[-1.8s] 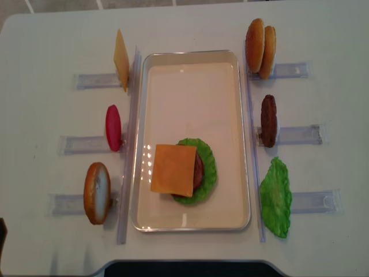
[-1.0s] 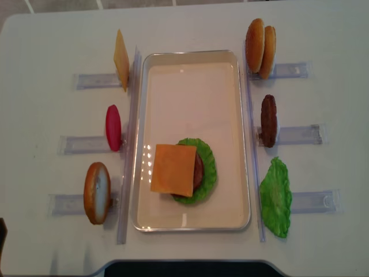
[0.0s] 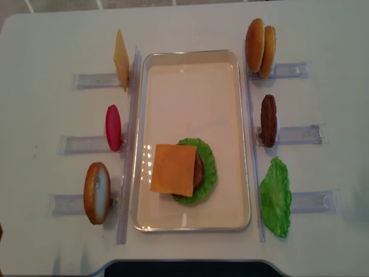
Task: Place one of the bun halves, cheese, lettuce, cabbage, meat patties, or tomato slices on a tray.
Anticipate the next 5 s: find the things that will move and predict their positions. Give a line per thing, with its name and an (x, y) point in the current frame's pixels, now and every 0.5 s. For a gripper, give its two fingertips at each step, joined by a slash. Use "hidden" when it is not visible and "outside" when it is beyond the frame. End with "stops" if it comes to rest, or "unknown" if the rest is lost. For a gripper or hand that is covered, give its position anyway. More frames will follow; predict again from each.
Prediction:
robot's right gripper: outside outside (362, 23)/outside (335, 18)/(365, 13) (323, 7)/(351, 3) (296, 14)/(324, 11) (238, 21)/(266, 21) (245, 15)/(273, 15) (243, 38)/(269, 37) (243, 43)/(266, 42) (251, 45)/(261, 44)

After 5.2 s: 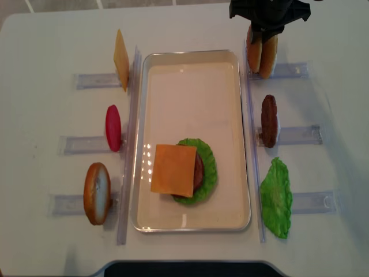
sesame top bun half: (254, 46) (254, 44) (253, 38) (226, 21) (212, 49) (204, 112) (189, 141) (183, 159) (182, 165) (182, 164) (176, 168)
robot's right gripper: (250, 45)/(261, 44) (248, 41)/(258, 41) (241, 34)/(251, 34) (204, 15)/(213, 16) (187, 44)/(195, 45) (185, 110)/(191, 111) (173, 134)/(177, 136) (167, 158)/(171, 160) (162, 165)/(167, 165) (165, 164)/(169, 164) (157, 165)/(162, 165)

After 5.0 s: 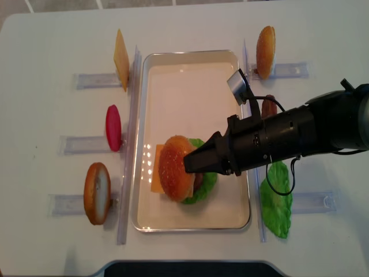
sesame top bun half: (176, 168) (173, 167) (175, 165) (176, 165) (179, 166) (185, 167) stops
robot's right gripper: (158, 166)/(162, 167) (154, 166)/(158, 166) (159, 163)/(163, 164) (160, 163)/(164, 163) (162, 162)/(170, 163) (181, 159)/(194, 157) (196, 140)/(212, 133) (301, 103)/(322, 97) outside outside outside

